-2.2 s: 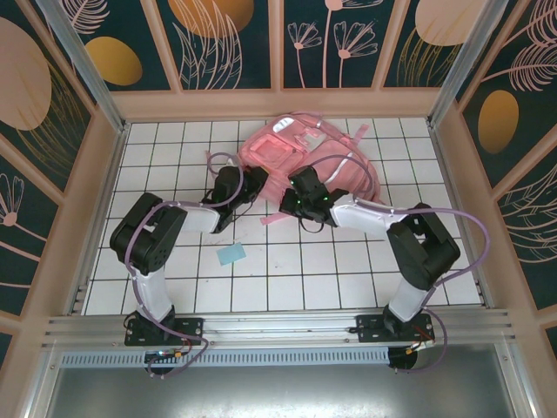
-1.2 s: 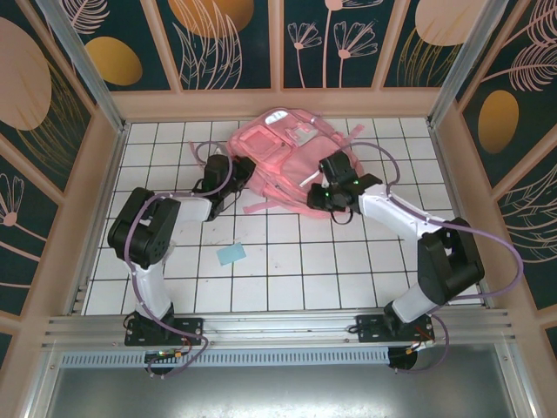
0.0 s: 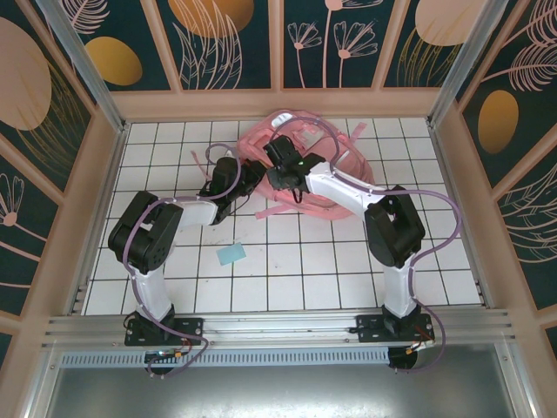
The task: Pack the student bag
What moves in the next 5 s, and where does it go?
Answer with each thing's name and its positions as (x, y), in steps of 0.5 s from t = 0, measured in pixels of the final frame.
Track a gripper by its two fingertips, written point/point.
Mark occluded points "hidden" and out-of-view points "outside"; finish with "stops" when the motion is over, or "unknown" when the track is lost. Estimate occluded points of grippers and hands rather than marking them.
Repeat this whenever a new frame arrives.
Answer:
robot's right gripper: (278, 177)/(287, 174) (283, 183)/(288, 182) (301, 203)/(309, 202) (309, 190)/(320, 191) (297, 179)/(308, 181) (286, 187)/(297, 188) (287, 176)/(298, 178) (281, 198)/(290, 198) (292, 197)/(300, 199) (289, 200)/(298, 203) (296, 198)/(296, 198)

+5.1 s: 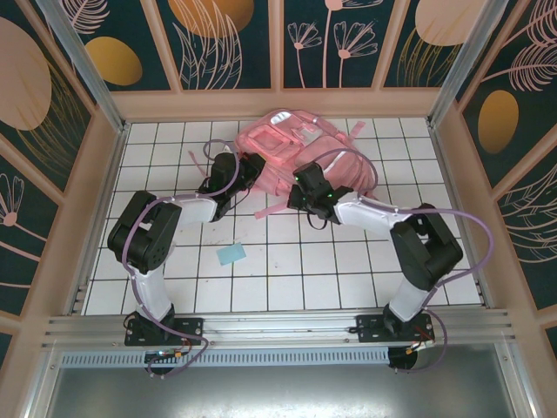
pink backpack: (305, 160) (301, 160) (305, 160) (306, 159) (301, 152) (300, 154) (299, 155) (296, 154) (293, 152) (290, 152) (288, 152)
robot's left gripper: (263, 159)/(264, 158) (259, 156)/(259, 156) (265, 157)/(265, 157) (266, 159)/(266, 159) (266, 161)/(266, 161) (266, 159)/(266, 159) (264, 159)/(264, 159) (263, 158)/(264, 158) (252, 154)/(253, 154) (234, 145)/(243, 135) (245, 175)/(252, 162)
robot's right gripper: (298, 196)/(298, 196) (318, 200)/(318, 200) (291, 193)/(300, 195) (290, 191)/(301, 194) (299, 187)/(303, 187) (304, 185)/(305, 186) (319, 193)/(320, 193) (329, 191)/(330, 190) (321, 191)/(322, 191) (289, 204)/(289, 204) (283, 196)/(287, 196)

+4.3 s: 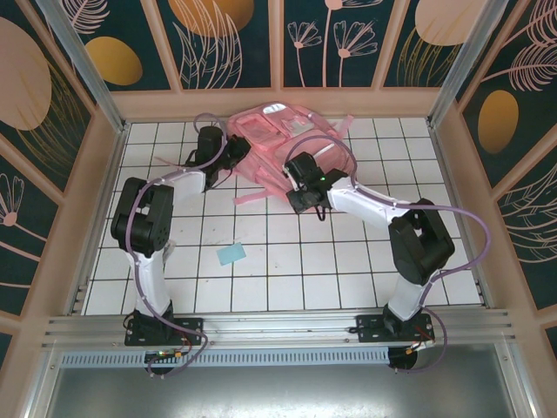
pink backpack: (291, 152) (289, 152) (287, 152) (285, 152) (285, 152) (285, 152) (286, 154) (286, 157) (277, 160) (269, 162) (275, 165)
robot's left gripper: (246, 144)/(247, 143) (231, 169)/(240, 155) (262, 182)/(268, 171) (265, 181)/(270, 170) (266, 182)/(271, 171) (265, 184)/(270, 173) (267, 177)/(273, 166) (264, 175)/(272, 164) (233, 183)/(243, 168) (243, 188)/(250, 175) (251, 187)/(252, 186)
robot's right gripper: (301, 198)/(301, 198) (282, 199)/(282, 199) (286, 198)/(294, 199) (270, 204)/(279, 209) (271, 200)/(278, 208) (276, 204)/(276, 204) (286, 210)/(286, 210) (315, 203)/(315, 203) (274, 195)/(274, 195) (253, 195)/(253, 195) (278, 209)/(278, 209)

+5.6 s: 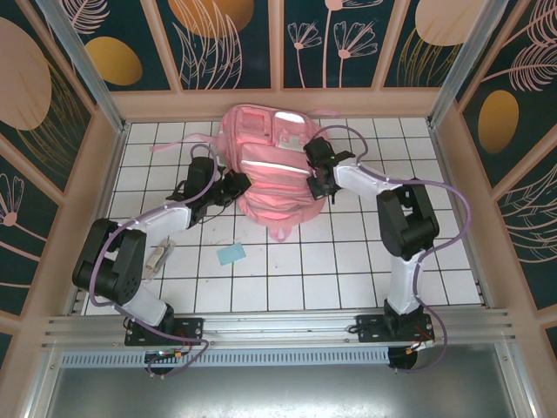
pink backpack: (274, 164) (276, 160) (272, 160) (277, 168) (274, 168) (275, 169) (277, 171) (291, 159) stops
robot's left gripper: (248, 183)/(249, 182) (251, 177)/(252, 176) (248, 178)/(250, 178) (238, 187)/(251, 182) (210, 173)/(234, 161) (224, 189)/(241, 175) (237, 184)/(248, 173) (248, 167)/(261, 157) (227, 163)/(247, 158) (258, 180)/(278, 181) (266, 182)/(285, 185)
robot's right gripper: (327, 188)/(327, 188) (331, 160)/(331, 160) (325, 155)/(326, 155) (342, 146)/(356, 141) (313, 167)/(328, 160) (298, 182)/(311, 176) (286, 208)/(297, 203) (277, 212)/(286, 208) (311, 161)/(335, 162) (311, 166)/(319, 170) (307, 170)/(315, 175)

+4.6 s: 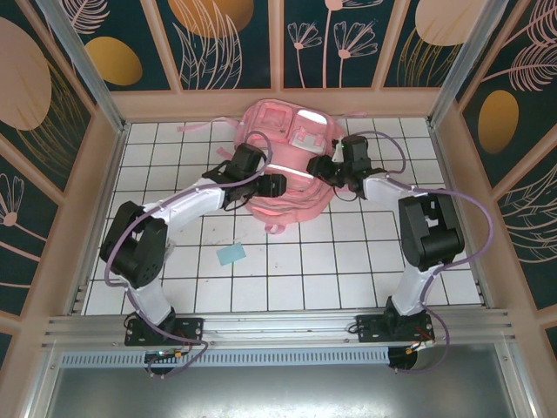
robot's left gripper: (262, 183)/(282, 184) (265, 183)/(285, 186) (265, 187)/(284, 190) (267, 189)/(286, 193) (279, 184)/(298, 189) (285, 188)/(298, 192) (295, 191)/(296, 191) (266, 190)/(266, 190) (276, 196)/(277, 196) (321, 187)/(322, 187) (326, 184)/(327, 184)
robot's right gripper: (308, 167)/(316, 171) (308, 170)/(316, 175) (310, 171)/(318, 176) (309, 172)/(309, 172) (307, 162)/(307, 163) (307, 161)/(307, 162) (309, 161)/(309, 161) (311, 163)/(312, 163) (328, 157)/(328, 157) (327, 135)/(341, 143) (329, 150)/(341, 160)

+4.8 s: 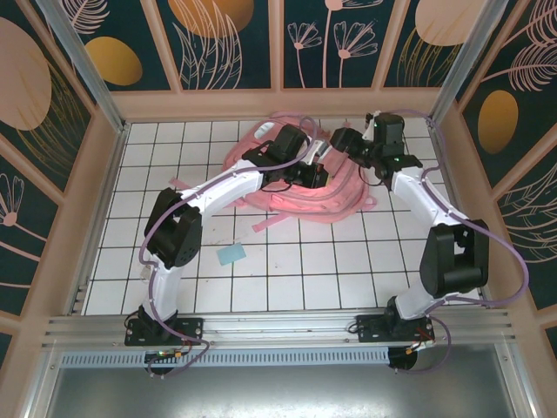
robot's left gripper: (327, 180)/(327, 181) (325, 187)/(325, 187) (303, 199)/(304, 199) (306, 197)/(307, 197) (299, 198)/(300, 198) (267, 188)/(267, 188) (248, 179)/(263, 180) (194, 190)/(218, 176) (179, 186)/(199, 169) (174, 185)/(194, 167) (174, 184)/(194, 166)
robot's right gripper: (334, 138)/(348, 147) (331, 160)/(334, 163) (337, 158)/(337, 158) (326, 170)/(335, 179) (326, 172)/(326, 172) (339, 166)/(339, 167) (340, 158)/(351, 169) (280, 193)/(300, 193) (221, 242)/(247, 230) (221, 257)/(246, 242) (217, 263)/(241, 247)

